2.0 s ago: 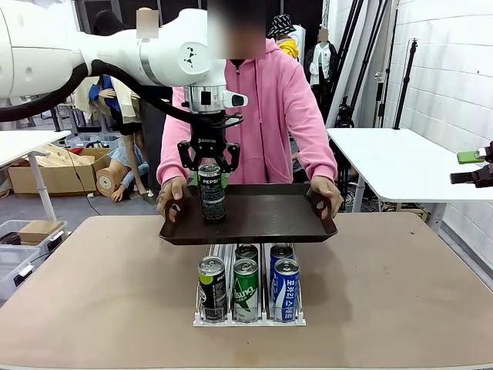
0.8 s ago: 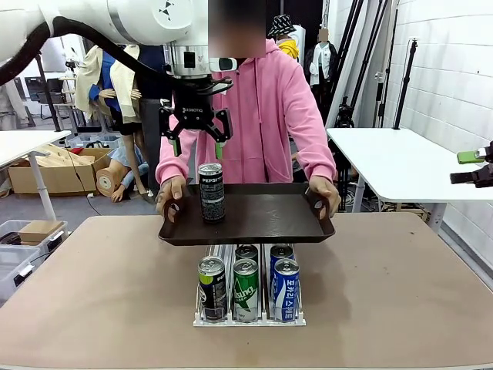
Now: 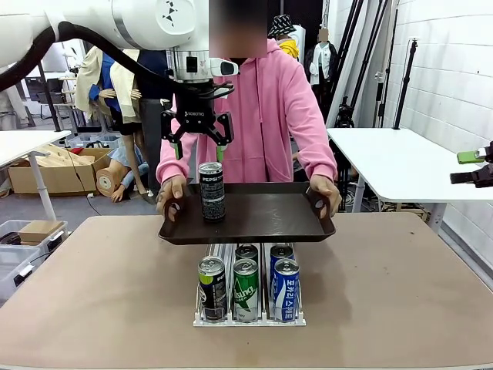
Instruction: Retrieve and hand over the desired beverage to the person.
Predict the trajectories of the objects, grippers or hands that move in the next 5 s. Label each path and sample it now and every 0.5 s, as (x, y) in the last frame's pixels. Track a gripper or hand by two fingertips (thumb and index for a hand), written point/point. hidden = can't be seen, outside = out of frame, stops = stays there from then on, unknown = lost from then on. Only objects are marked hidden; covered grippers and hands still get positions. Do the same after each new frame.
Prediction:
black Pepsi can: (213, 192) (213, 192) (213, 191) (216, 167) (220, 136) (225, 132) (231, 155) (231, 164) (229, 170) (228, 175) (229, 176)
dark brown tray: (247, 214) (247, 214) (248, 213) (249, 189) (250, 158) (250, 150) (251, 170) (250, 179) (248, 185) (246, 191) (247, 190)
hand on the left: (178, 196)/(172, 219) (179, 196)/(172, 219) (179, 195)/(172, 218) (183, 172)/(177, 193) (189, 142)/(186, 159) (197, 140)/(196, 151) (205, 164)/(205, 175) (205, 174)/(205, 183) (203, 180)/(203, 188) (201, 186)/(201, 193) (203, 187)/(201, 193)
hand on the right: (322, 192)/(323, 217) (322, 192)/(323, 217) (323, 192)/(323, 217) (320, 173)/(321, 194) (313, 145)/(314, 162) (301, 139)/(302, 153) (297, 161)/(297, 174) (287, 175)/(293, 186) (277, 187)/(288, 196) (266, 200)/(284, 206) (264, 202)/(283, 209)
robot's left gripper: (219, 161)/(182, 158) (219, 160)/(182, 158) (218, 159)/(181, 157) (174, 138)/(137, 148) (107, 122)/(87, 153) (66, 149)/(65, 182) (48, 164)/(53, 197) (52, 170)/(58, 202) stops

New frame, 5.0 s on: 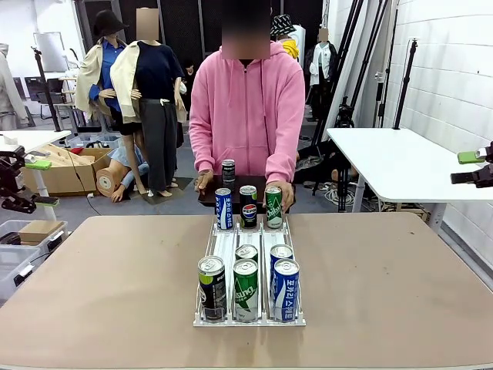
green Chilsung Cider can: (273, 208) (276, 180) (278, 150) (279, 140) (278, 141) (277, 142) (277, 143) (276, 162) (275, 186) (274, 205) (273, 206)
hand on the right: (264, 202)/(283, 209) (267, 175)/(285, 183) (269, 146)/(287, 150) (269, 136)/(288, 140) (268, 137)/(287, 140) (267, 138)/(287, 142) (267, 139)/(287, 142) (267, 157)/(286, 162) (266, 180)/(284, 185) (268, 197)/(286, 204) (281, 193)/(298, 203)

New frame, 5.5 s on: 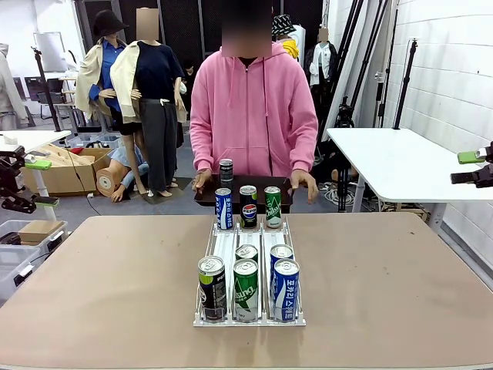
dark brown tray: (243, 190) (242, 188) (240, 187) (242, 186) (247, 184) (249, 184) stops
hand on the right: (293, 189)/(310, 201) (292, 184)/(296, 193) (290, 180)/(287, 189) (293, 180)/(289, 188) (298, 179)/(293, 186) (300, 178)/(295, 186) (301, 178)/(296, 186) (301, 178)/(297, 186) (301, 178)/(297, 186) outside outside
robot's right gripper: (451, 179)/(458, 159) (451, 179)/(458, 159) (445, 178)/(451, 158) (422, 173)/(426, 156) (385, 190)/(384, 179) (353, 195)/(345, 191) (329, 194)/(314, 194) (309, 198)/(290, 204) (284, 212)/(258, 226) (274, 239)/(242, 256) (269, 251)/(235, 268)

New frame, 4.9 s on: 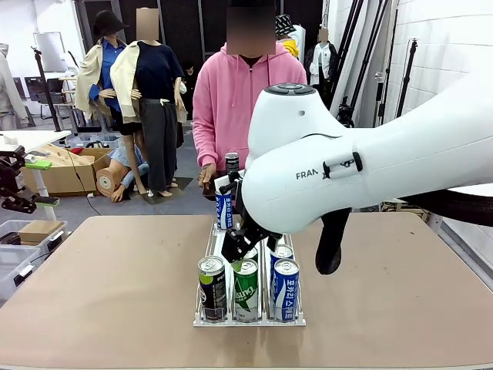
robot's right gripper: (270, 249)/(236, 266) (264, 253)/(229, 268) (261, 254)/(227, 269) (263, 259)/(229, 273) (262, 263)/(228, 276) (261, 267)/(227, 281) (261, 272)/(227, 285) stops

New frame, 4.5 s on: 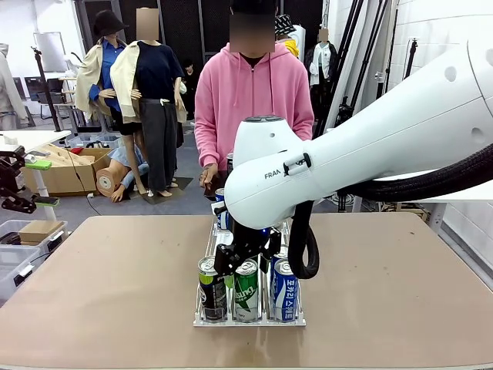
green Chilsung Cider can: (246, 291) (246, 291) (246, 291) (246, 291) (245, 275) (246, 233) (265, 206) (303, 194) (349, 190) (372, 187) (377, 190)
green Chilsung Cider can: (246, 274) (246, 274) (246, 274) (246, 274) (247, 274) (246, 286) (246, 291) stops
robot's right gripper: (262, 271)/(228, 284) (260, 272)/(230, 283) (255, 274)/(234, 282) (255, 274)/(235, 282) (255, 266)/(234, 274) (253, 217)/(232, 223) (269, 188)/(247, 195) (313, 166)/(294, 172) (358, 173)/(339, 178) (382, 171)/(364, 176) (388, 174)/(370, 179)

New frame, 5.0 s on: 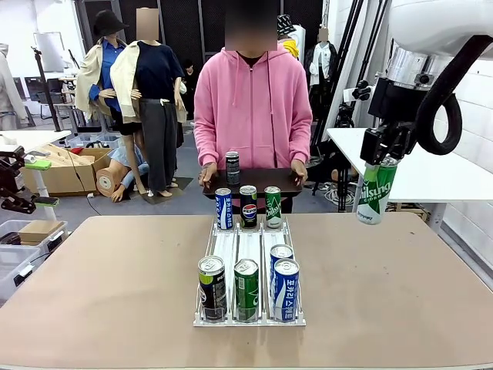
black Pepsi can: (233, 168) (233, 168) (232, 166) (231, 153) (231, 151) (229, 165) (220, 183) (215, 194) stops
dark brown tray: (253, 183) (253, 183) (252, 180) (253, 170) (257, 171) (260, 187) (254, 209) (249, 220) stops
green Chilsung Cider can: (377, 190) (377, 191) (377, 191) (377, 191) (377, 191) (377, 191) (377, 191) (358, 179) (329, 177) (300, 175) (277, 173)
hand on the left: (206, 180)/(207, 187) (206, 180)/(207, 187) (205, 177)/(207, 185) (203, 165)/(203, 174) (201, 164)/(199, 175) (197, 182)/(193, 193) (184, 202)/(180, 216) (173, 211)/(173, 227) (173, 210)/(172, 226) stops
hand on the right: (303, 177)/(298, 185) (303, 177)/(298, 185) (303, 174)/(298, 183) (305, 161)/(302, 171) (315, 157)/(313, 171) (327, 168)/(324, 187) (329, 188)/(327, 209) (327, 201)/(324, 220) stops
robot's right gripper: (388, 174)/(370, 179) (387, 175)/(370, 180) (387, 175)/(370, 180) (387, 175)/(370, 180) (387, 175)/(370, 180) (387, 175)/(370, 180) (387, 175)/(370, 180) (370, 164)/(353, 169) (332, 157)/(316, 162) (301, 152)/(286, 158) (281, 160)/(267, 166)

